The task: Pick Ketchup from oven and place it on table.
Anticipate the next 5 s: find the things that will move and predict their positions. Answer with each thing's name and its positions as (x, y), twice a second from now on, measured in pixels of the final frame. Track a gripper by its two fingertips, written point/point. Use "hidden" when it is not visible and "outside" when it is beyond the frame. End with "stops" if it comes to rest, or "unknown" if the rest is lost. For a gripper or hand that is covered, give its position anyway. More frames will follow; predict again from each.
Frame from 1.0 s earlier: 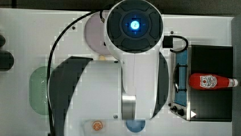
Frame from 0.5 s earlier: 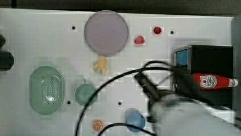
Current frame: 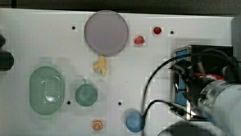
red ketchup bottle: (212, 82) (212, 82) (211, 82) (210, 83) (207, 81) (212, 81) (207, 72) (195, 61) hidden hidden hidden
gripper: (190, 95)/(179, 70) (206, 95)/(200, 72) (219, 94)/(217, 72) (216, 97)/(216, 78) (206, 91)/(206, 75) (213, 90)/(212, 75) (215, 83)/(213, 67) (179, 59)/(170, 43) (130, 61)/(119, 50) (131, 75)/(122, 65) (133, 89)/(126, 80)

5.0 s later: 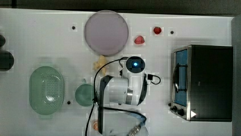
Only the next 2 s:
gripper: (134, 88)/(126, 79) (131, 86)/(120, 75) (132, 63)/(119, 48) (143, 53)/(125, 31) (139, 67)/(118, 45)

